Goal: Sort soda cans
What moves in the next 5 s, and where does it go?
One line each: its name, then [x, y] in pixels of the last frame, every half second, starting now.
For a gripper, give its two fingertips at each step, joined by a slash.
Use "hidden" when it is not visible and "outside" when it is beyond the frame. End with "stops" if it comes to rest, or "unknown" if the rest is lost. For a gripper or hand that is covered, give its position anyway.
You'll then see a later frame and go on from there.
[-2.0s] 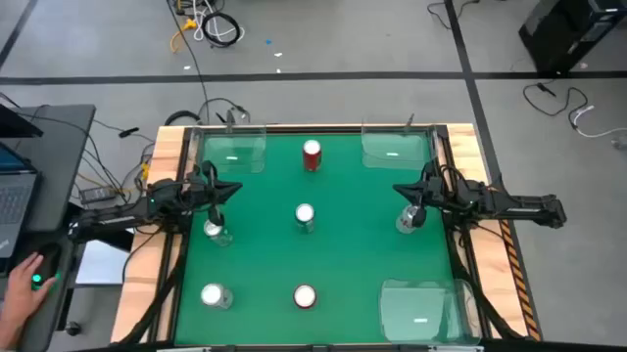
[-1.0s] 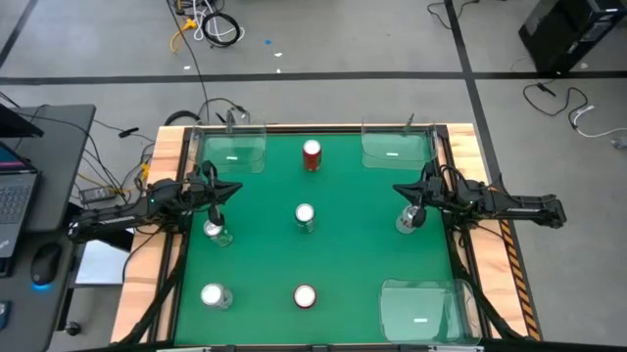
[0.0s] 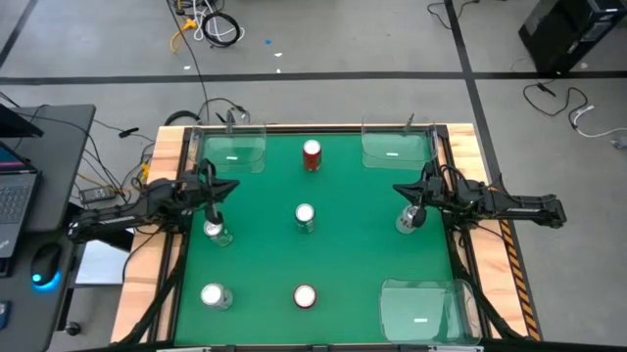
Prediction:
robot's left gripper: [240, 182]/[240, 183] [248, 190]/[248, 191] [268, 192]/[268, 193] [267, 195]/[267, 196] [245, 216]/[248, 221] [220, 225]/[229, 236] [210, 221]/[223, 236] stops

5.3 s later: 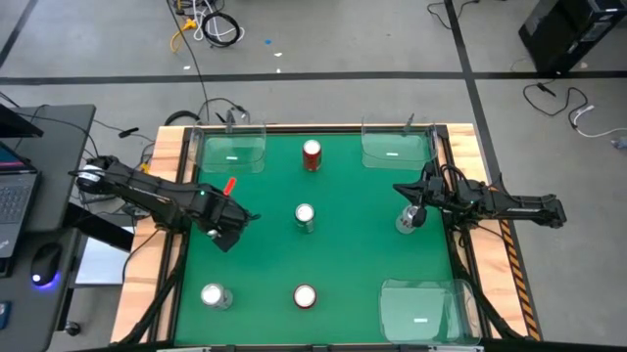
green soda can: [218, 233] [221, 231] [225, 214] [226, 171] [220, 143] [216, 141] [218, 145] stops
robot's left gripper: [206, 222]/[222, 238] [212, 224]/[227, 239] [219, 214]/[234, 226] [214, 156]/[233, 161] [208, 135]/[226, 140] [206, 138]/[224, 142] [208, 142]/[225, 145] [205, 141]/[226, 147] [202, 131]/[223, 139] [222, 94]/[241, 105] [290, 85]/[295, 94]

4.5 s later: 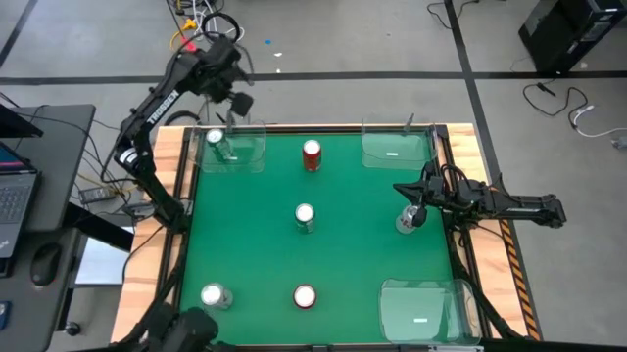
red soda can: [312, 155] [312, 155] [312, 155] [312, 155] [312, 155] [312, 155] [312, 155] [312, 155] [321, 147] [353, 128] [379, 140]
robot's left gripper: [222, 94]/[241, 105] [290, 85]/[295, 94] [307, 122]/[307, 122] [302, 122]/[302, 122] [303, 118]/[303, 118] [291, 115]/[291, 115] [273, 128]/[273, 128] stops
robot's right gripper: [393, 186]/[393, 186] [394, 186]/[394, 186] [404, 172]/[404, 172] [383, 166]/[383, 166] [344, 161]/[346, 157] [317, 154]/[323, 142] [306, 159]/[318, 141] [305, 156]/[318, 140] [306, 151]/[315, 139] [347, 128]/[362, 118] [372, 134]/[388, 130]

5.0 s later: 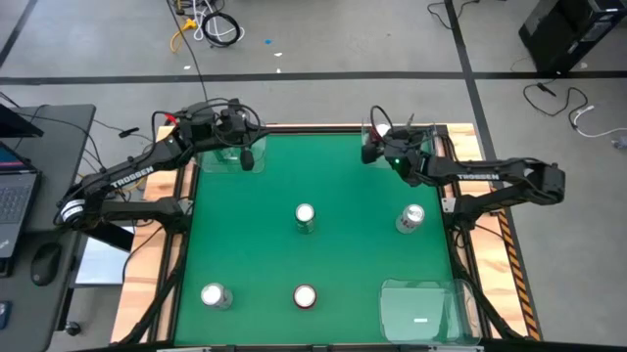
silver soda can: [409, 219] [409, 219] [409, 219] [409, 219] [409, 219] [409, 219] [409, 219] [409, 219] [408, 219] [401, 223] [404, 261]
robot's right gripper: [372, 134]/[388, 130] [370, 142]/[385, 139] [369, 142]/[388, 139] [367, 138]/[386, 134] [357, 147]/[371, 134] [384, 215]/[393, 197] [408, 227]/[420, 205] [411, 224]/[420, 200] [412, 228]/[418, 212] [402, 228]/[409, 212] [410, 274]/[419, 256]

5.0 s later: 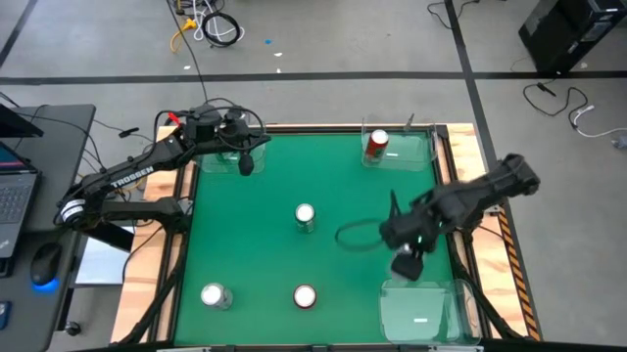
silver soda can: [404, 261] hidden hidden hidden hidden hidden hidden [448, 308] stops
robot's left gripper: [270, 138]/[270, 138] [270, 137]/[270, 138] [270, 138]/[270, 138] [270, 138]/[270, 138] [270, 138]/[270, 138] [270, 138]/[270, 138] [270, 138]/[270, 138] [274, 158]/[274, 158] [280, 192]/[280, 192] [283, 207]/[282, 210] [292, 211]/[289, 224]
robot's right gripper: [410, 274]/[419, 256] [441, 316]/[459, 301] [440, 319]/[455, 304] [450, 320]/[462, 304] [453, 322]/[469, 301] [456, 325]/[471, 302] [457, 323]/[472, 298] [416, 274]/[431, 250] [365, 238]/[372, 222] [323, 219]/[323, 218] [317, 221]/[317, 221]

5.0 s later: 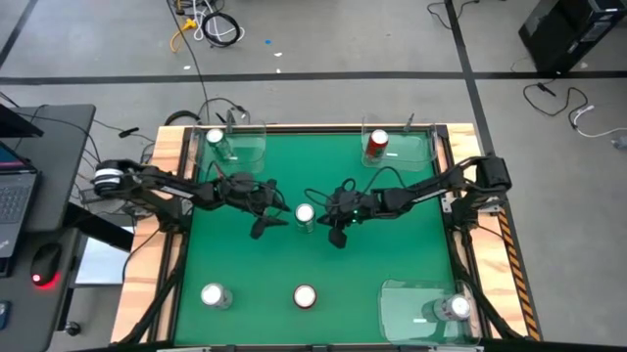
green soda can: [305, 218] [305, 218] [306, 219] [307, 218] [308, 215] [309, 214] [310, 201] [320, 176] [335, 145] hidden hidden
robot's left gripper: [292, 211]/[289, 224] [300, 211]/[297, 225] [302, 213]/[298, 227] [302, 211]/[299, 226] [302, 207]/[301, 220] [307, 214]/[305, 228] [307, 213]/[306, 225] [307, 216]/[306, 223] [306, 205]/[306, 208] [303, 197]/[303, 197] [302, 193]/[302, 193]
robot's right gripper: [317, 221]/[317, 221] [314, 227]/[314, 227] [313, 226]/[313, 226] [311, 225]/[311, 225] [310, 222]/[310, 222] [300, 217]/[300, 217] [309, 224]/[309, 224] [311, 227]/[311, 227] [322, 168]/[326, 161] [320, 153]/[331, 142] [333, 126]/[334, 125]

